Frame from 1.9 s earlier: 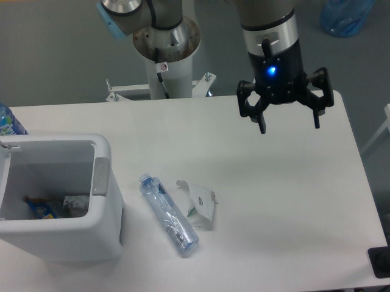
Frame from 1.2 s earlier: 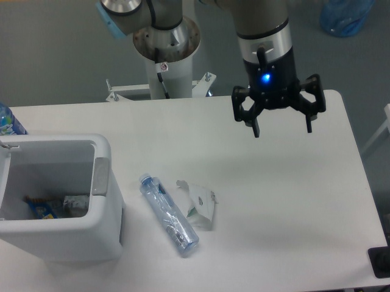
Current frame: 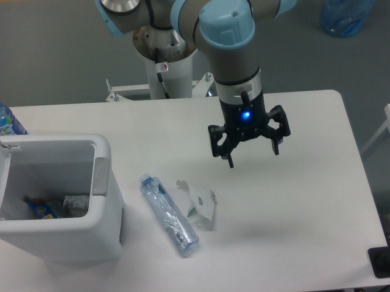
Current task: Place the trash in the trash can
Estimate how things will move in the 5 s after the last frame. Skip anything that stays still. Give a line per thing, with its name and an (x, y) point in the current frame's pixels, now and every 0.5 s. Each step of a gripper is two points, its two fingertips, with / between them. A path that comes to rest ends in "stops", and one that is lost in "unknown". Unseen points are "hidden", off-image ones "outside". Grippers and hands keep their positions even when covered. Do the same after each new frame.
white plastic wrapper: (200, 203) (200, 203) (200, 203) (200, 203) (200, 204) (200, 204) (205, 201) (216, 194) (173, 183) (96, 181) (42, 186)
gripper: (273, 152)/(232, 164) (253, 164)/(215, 175) (233, 184)/(198, 193) (224, 197)/(190, 206) (219, 201)/(191, 208) (211, 204)/(201, 207) (208, 202)/(208, 202) (237, 183)/(237, 183) (193, 171)/(193, 171) (99, 166)/(99, 166) (49, 164)/(49, 164)

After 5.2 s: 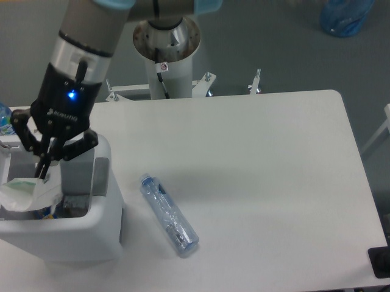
white plastic wrapper: (34, 189) (46, 199) (63, 203) (74, 206) stops
clear plastic bottle: (169, 215) (169, 215) (169, 215) (169, 215) (169, 215) (169, 215) (169, 215) (169, 215) (169, 215) (172, 215) (194, 220)
gripper: (42, 176)/(41, 176) (70, 183)/(12, 169) (149, 183)/(98, 186) (226, 190)/(186, 207) (226, 214)/(192, 231) (217, 225)/(185, 241) (208, 233)/(177, 248) (204, 233)/(174, 248) (199, 238)/(175, 249) (195, 239)/(179, 247) (217, 244)/(198, 252)

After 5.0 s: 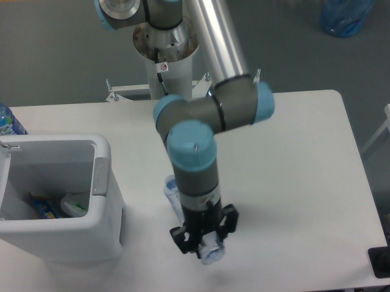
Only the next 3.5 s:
clear plastic bottle: (194, 220) (219, 223) (172, 207) (98, 194) (48, 189) (57, 186) (83, 181) (83, 181)
gripper: (217, 244)/(198, 252) (266, 246)/(240, 255) (210, 226)/(180, 228) (121, 216)/(87, 215) (56, 216)/(19, 212) (62, 213)/outside (122, 208)/(54, 200) (224, 176)/(165, 178)

